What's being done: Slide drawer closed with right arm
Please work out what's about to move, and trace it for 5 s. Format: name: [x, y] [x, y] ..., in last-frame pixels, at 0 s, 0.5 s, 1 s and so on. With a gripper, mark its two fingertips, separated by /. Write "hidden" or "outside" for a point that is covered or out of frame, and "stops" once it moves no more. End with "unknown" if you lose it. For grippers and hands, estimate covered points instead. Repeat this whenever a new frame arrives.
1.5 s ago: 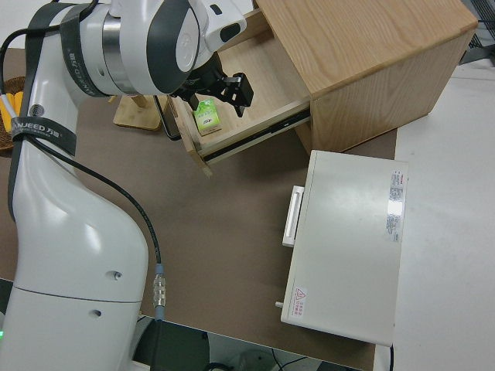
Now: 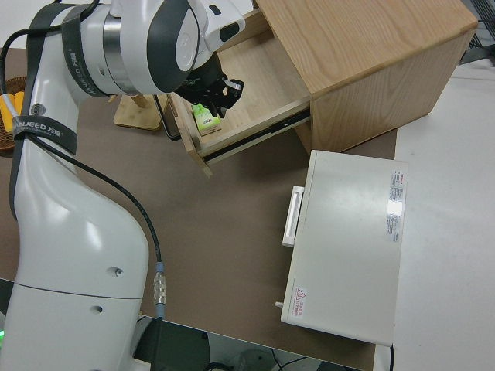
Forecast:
wooden drawer with black handle: [232, 88] [232, 88] [232, 88] [232, 88] [232, 88] [232, 88] [232, 88] [232, 88] [232, 88] [238, 85] [247, 81]
small green packet: [206, 117] [206, 117] [206, 117] [206, 117] [206, 117] [206, 117] [206, 117] [206, 117] [206, 117] [212, 114] [220, 110]
black robot gripper: [214, 116]/[223, 117] [214, 115]/[219, 116] [189, 113]/[194, 114] [162, 110]/[167, 111] [141, 114]/[146, 114] [124, 124]/[129, 121] [126, 128]/[131, 125] [138, 129]/[142, 126] [149, 131]/[153, 128] [162, 129]/[166, 126] [175, 125]/[179, 123]

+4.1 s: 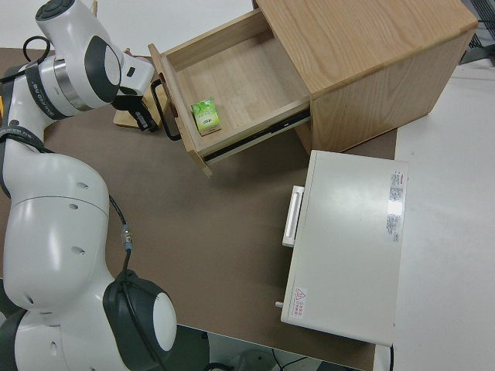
wooden drawer with black handle: [232, 88] [241, 84] [249, 80] [273, 69] [297, 58] [318, 49] [334, 42] stops
small green packet: [206, 117] [214, 113] [223, 109] [248, 98] [273, 86] [289, 79] hidden hidden hidden hidden hidden
black robot gripper: [152, 131]/[156, 128] [165, 128]/[169, 125] [178, 124]/[183, 122] [205, 117]/[210, 114] [232, 109]/[237, 106] [255, 104]/[260, 101] [271, 103]/[276, 100] [270, 101]/[275, 99] [234, 99]/[238, 97] [197, 96]/[201, 96] [185, 106]/[189, 106]

